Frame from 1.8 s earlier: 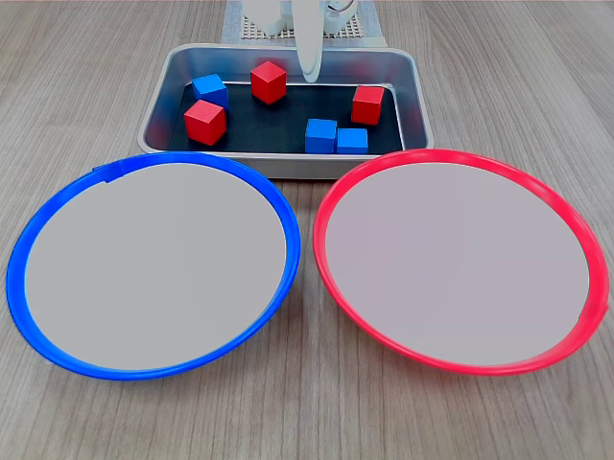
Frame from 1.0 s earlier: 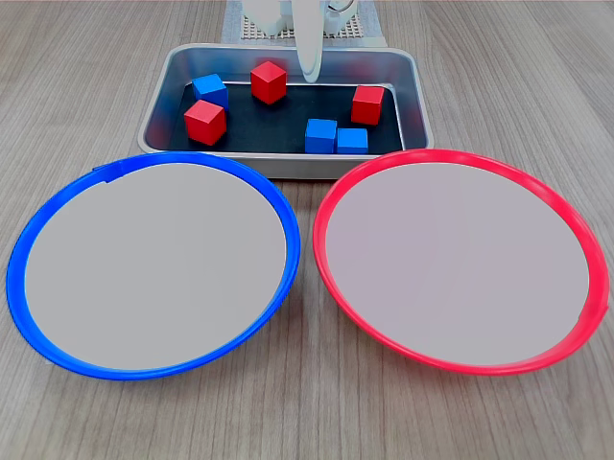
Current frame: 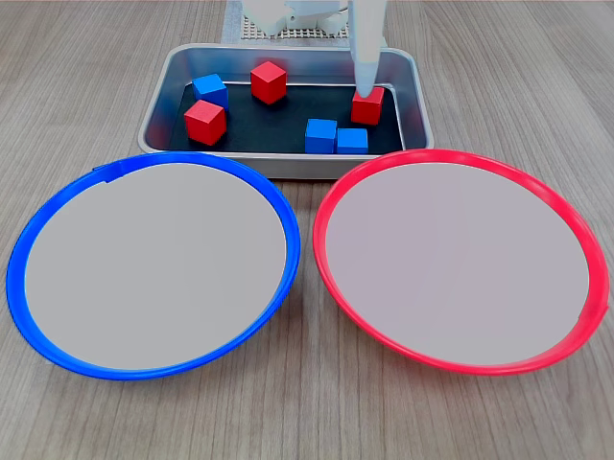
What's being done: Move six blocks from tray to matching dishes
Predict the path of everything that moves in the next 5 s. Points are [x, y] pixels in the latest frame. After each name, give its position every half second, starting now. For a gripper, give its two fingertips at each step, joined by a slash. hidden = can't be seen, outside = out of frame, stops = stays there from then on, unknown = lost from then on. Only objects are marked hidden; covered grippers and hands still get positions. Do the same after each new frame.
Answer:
red block: [367, 104] [381, 90] [380, 91] [374, 89] [392, 104] [451, 197] [465, 287] stops
blue block: [352, 144] [352, 144] [352, 144] [352, 144] [352, 144] [352, 144] [352, 144] [352, 144] [352, 140] [339, 94] [224, 184]
white robot gripper: [365, 95]/[364, 91] [360, 90]/[360, 79] [376, 96]/[351, 73] [385, 98]/[346, 68] [412, 117]/[387, 86] [448, 145]/[424, 119] [391, 125]/[373, 107] [356, 134]/[337, 100] [352, 152]/[339, 120] [329, 107]/[333, 80] [266, 131]/[279, 107]

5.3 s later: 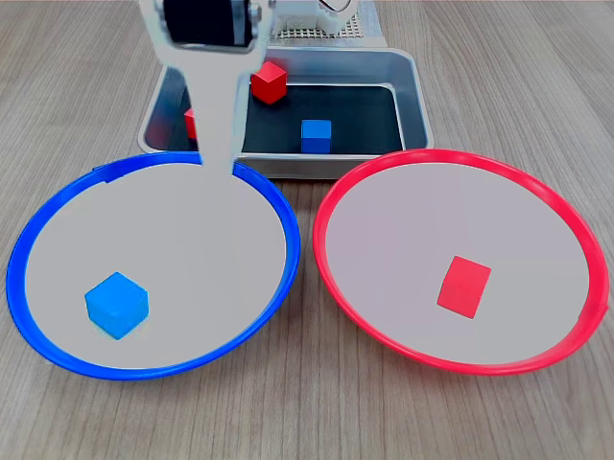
blue block: [317, 137] [317, 137] [317, 137] [298, 71] [193, 165] [187, 276] [182, 295] stops
red block: [269, 82] [269, 82] [269, 82] [269, 82] [269, 82] [269, 82] [269, 82] [276, 77] [310, 96] [415, 214] [427, 271]
white robot gripper: [215, 186]/[228, 164] [296, 103]/[296, 82] [317, 153]/[305, 118] [293, 87]/[297, 58] [177, 182]/[195, 145] [182, 140]/[196, 114] [244, 85]/[228, 66] [281, 81]/[251, 61] [319, 106]/[293, 80] [393, 182]/[375, 153] [264, 65]/[272, 53]

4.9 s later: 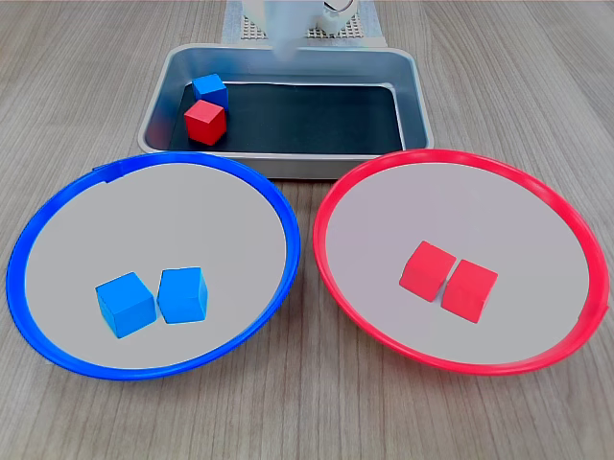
red block: [205, 123] [205, 123] [206, 122] [241, 88] [402, 151] [455, 248] stops
blue block: [210, 95] [210, 95] [210, 95] [210, 95] [210, 95] [210, 95] [210, 95] [210, 95] [225, 87] [160, 168] [155, 244]
white robot gripper: [282, 57]/[288, 50] [193, 95]/[211, 68] [195, 121]/[212, 92] [228, 97]/[244, 67] [404, 160]/[387, 130] [385, 133]/[366, 123] [230, 73]/[229, 74] [207, 91]/[197, 73] [222, 95]/[211, 68] [126, 157]/[157, 130] [102, 113]/[121, 112]

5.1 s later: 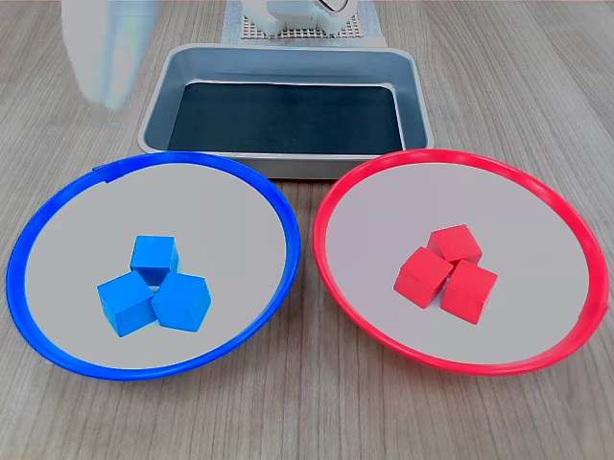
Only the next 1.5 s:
white robot gripper: [97, 104]/[114, 108] [272, 35]/[280, 38] [280, 74]/[285, 81] [280, 74]/[285, 81]

